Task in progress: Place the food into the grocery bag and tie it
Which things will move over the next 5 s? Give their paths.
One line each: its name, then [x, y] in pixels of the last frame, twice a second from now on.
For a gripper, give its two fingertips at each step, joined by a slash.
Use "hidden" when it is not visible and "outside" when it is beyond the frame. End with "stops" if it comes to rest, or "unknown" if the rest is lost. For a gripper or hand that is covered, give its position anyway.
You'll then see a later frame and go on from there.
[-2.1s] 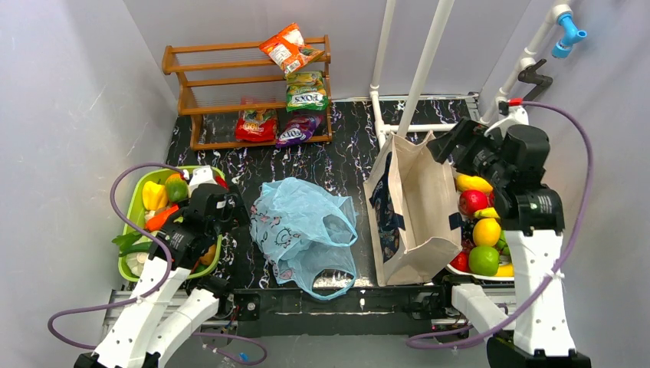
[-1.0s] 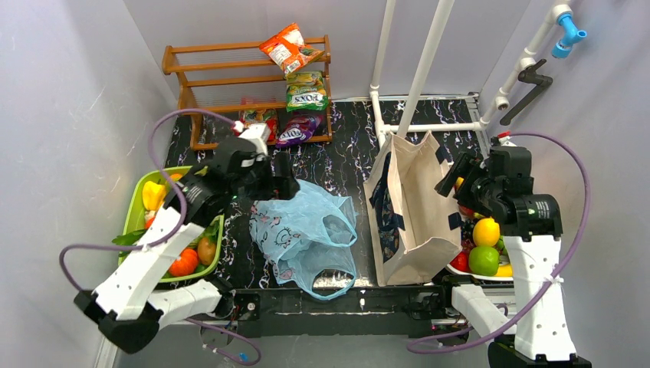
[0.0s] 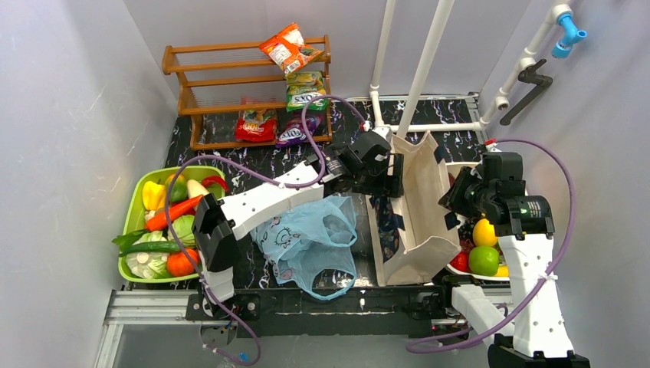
beige canvas tote bag: [411, 211] [411, 211] [396, 209] [381, 209] [377, 207] [375, 204] [373, 202] [376, 205] stops
light blue plastic bag: [305, 234] [305, 234] [305, 235] [294, 239] [288, 240] [283, 241] stops
robot's left gripper: [376, 190]/[401, 192] [396, 190]/[397, 191] [361, 184]/[363, 184] [336, 184]/[338, 184] [314, 194]/[316, 194] [266, 152]/[301, 142] [268, 102]/[294, 86] [275, 75]/[294, 57] [279, 82]/[292, 64] [284, 72]/[293, 59] [289, 56]/[290, 54]
robot's right gripper: [441, 201]/[445, 202] [438, 203]/[438, 203] [422, 195]/[422, 195] [405, 188]/[405, 188] [398, 190]/[398, 190] [402, 183]/[402, 183] [404, 184]/[404, 184] [405, 188]/[405, 188] [405, 192]/[405, 192] stops

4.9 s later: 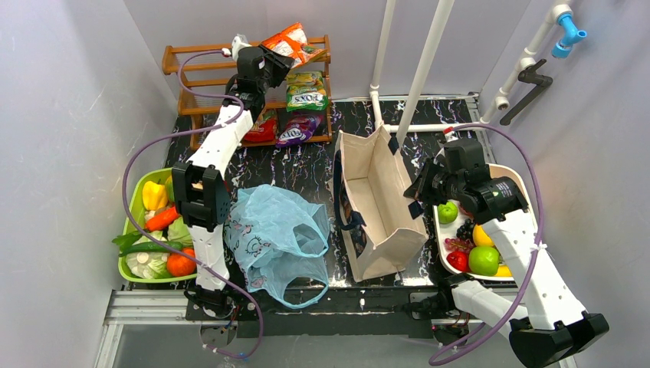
beige canvas tote bag: [377, 205] [378, 207] [378, 207] [379, 209] [381, 213] stops
orange snack packet: [290, 48] [295, 55] [309, 63] [346, 103] [370, 155] [363, 183] [361, 208] [361, 219] stops
robot's left gripper: [287, 65]/[291, 59] [290, 59]/[291, 57] [289, 62]/[290, 61] [315, 81]/[317, 80] [354, 140]/[357, 141] [360, 174]/[362, 174] [340, 167]/[372, 173] [309, 161]/[344, 166] [267, 143]/[301, 140] [269, 114]/[290, 102] [279, 112]/[293, 101]
robot's right gripper: [406, 193]/[406, 193] [407, 194]/[407, 194] [408, 195]/[408, 195] [408, 196]/[408, 196] [409, 198]/[409, 198] [409, 199]/[409, 199] [409, 202]/[409, 202] stops

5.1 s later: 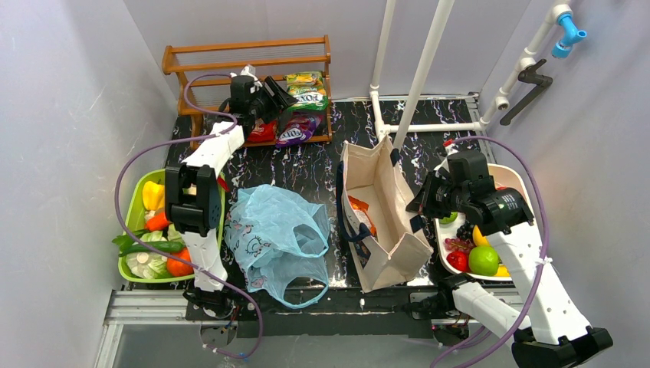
green candy packet: [307, 91] [307, 91] [308, 90] [310, 85] [309, 88] [305, 95] [326, 114] [364, 151] [372, 176] [373, 220] [373, 221]
robot's left gripper: [282, 111]/[295, 100] [288, 107]/[296, 98] [292, 102]/[296, 97] [300, 93]/[301, 91] [300, 96]/[301, 95] [297, 81]/[298, 80] [326, 101]/[326, 100] [364, 140]/[365, 140] [368, 155]/[375, 156] [349, 159]/[374, 163] [283, 173]/[315, 177]
robot's right gripper: [408, 208]/[408, 208] [408, 208]/[408, 208] [409, 208]/[409, 208] [410, 210]/[410, 210] [413, 208]/[413, 208] [415, 207]/[415, 207] [415, 207]/[415, 207] [415, 207]/[415, 207] [415, 208]/[415, 208] [416, 208]/[416, 208] [413, 206]/[425, 209]

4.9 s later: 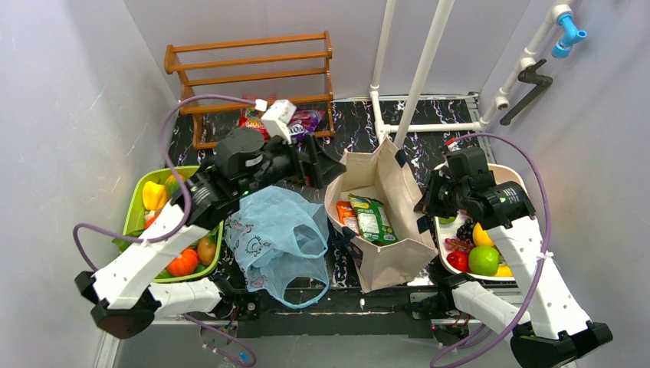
light blue plastic bag: [278, 241] [278, 241] [278, 241] [279, 241] [280, 242] [281, 242] [285, 240] [292, 241] [296, 246] [293, 248] [291, 249]
robot's left gripper: [318, 161]/[346, 166] [260, 195]/[293, 198] [250, 219]/[282, 225] [262, 228]/[285, 245] [273, 228]/[291, 255] [278, 227]/[290, 249] [287, 226]/[288, 228] [282, 220]/[283, 221] [284, 221]/[285, 222] [284, 222]/[285, 223] [275, 225]/[276, 226]
robot's right gripper: [416, 209]/[416, 209] [411, 199]/[433, 202] [390, 199]/[410, 196] [360, 218]/[379, 207] [358, 222]/[376, 211] [360, 223]/[379, 211] [368, 214]/[389, 205] [402, 190]/[434, 187] [444, 176]/[476, 188] [449, 190]/[472, 212] [445, 195]/[463, 216]

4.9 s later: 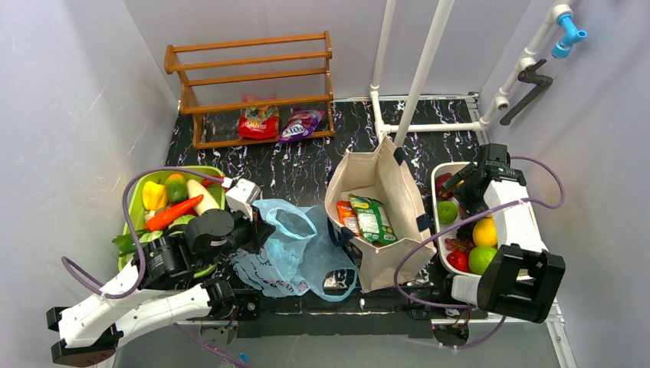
small green apple: [447, 212] [447, 212] [447, 212] [448, 208] [452, 181] [433, 151] [371, 166] [319, 204] [294, 215] [277, 223] [273, 233]
robot's left gripper: [274, 226]/[275, 226] [270, 227]/[272, 227] [271, 227]/[272, 227] [275, 225]/[277, 226] [275, 224]/[276, 225] [266, 220]/[268, 221] [245, 216]/[247, 216] [236, 217]/[237, 217] [232, 219]/[234, 219] [225, 221]/[226, 221] [221, 223]/[222, 222]
robot's right gripper: [445, 195]/[463, 216] [441, 199]/[458, 218] [441, 206]/[453, 221] [443, 200]/[456, 216] [449, 169]/[462, 185] [430, 135]/[445, 146] [350, 178]/[364, 174] [302, 213]/[318, 206] [279, 223]/[296, 216] [263, 231]/[279, 224] [256, 232]/[276, 223]

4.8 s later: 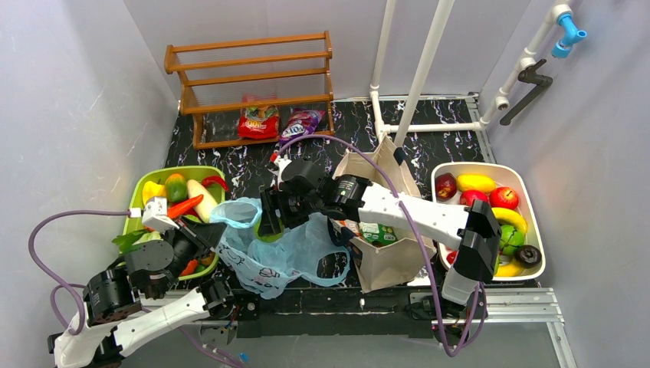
small green apple: [268, 229] [282, 239] [288, 244] stops
robot's right gripper: [260, 231]/[277, 224] [254, 232]/[275, 222] [266, 236]/[287, 223] [317, 203]/[346, 188] [413, 178]/[447, 181] [440, 173]/[466, 190] [449, 178]/[465, 202] [446, 180]/[459, 205] [443, 182]/[454, 206] [442, 180]/[453, 200] [447, 180]/[458, 198]

